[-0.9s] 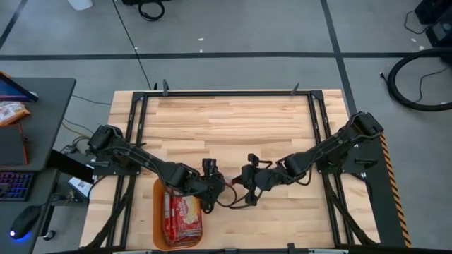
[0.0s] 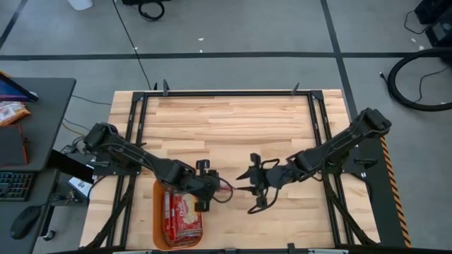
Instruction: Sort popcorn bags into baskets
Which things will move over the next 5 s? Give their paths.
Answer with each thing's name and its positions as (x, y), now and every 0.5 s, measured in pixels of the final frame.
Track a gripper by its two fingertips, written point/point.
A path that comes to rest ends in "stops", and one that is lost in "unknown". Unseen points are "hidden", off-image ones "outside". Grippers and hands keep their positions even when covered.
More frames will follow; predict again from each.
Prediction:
red popcorn bag: (212, 188) (192, 196) (187, 200) (184, 203) (185, 205) stops
robot's left gripper: (216, 187)/(216, 188) (195, 196)/(195, 198) (181, 207)/(181, 209) (171, 203)/(172, 205) (171, 188)/(173, 195) (176, 164)/(177, 168) (175, 154)/(175, 155) (171, 149)/(171, 149) (173, 148)/(173, 148) stops
robot's right gripper: (236, 189)/(235, 181) (247, 177)/(248, 167) (246, 172)/(247, 162) (246, 166)/(247, 155) (250, 163)/(252, 153) (263, 151)/(265, 144) (275, 139)/(277, 133) (285, 132)/(287, 126) (290, 123)/(293, 118) stops

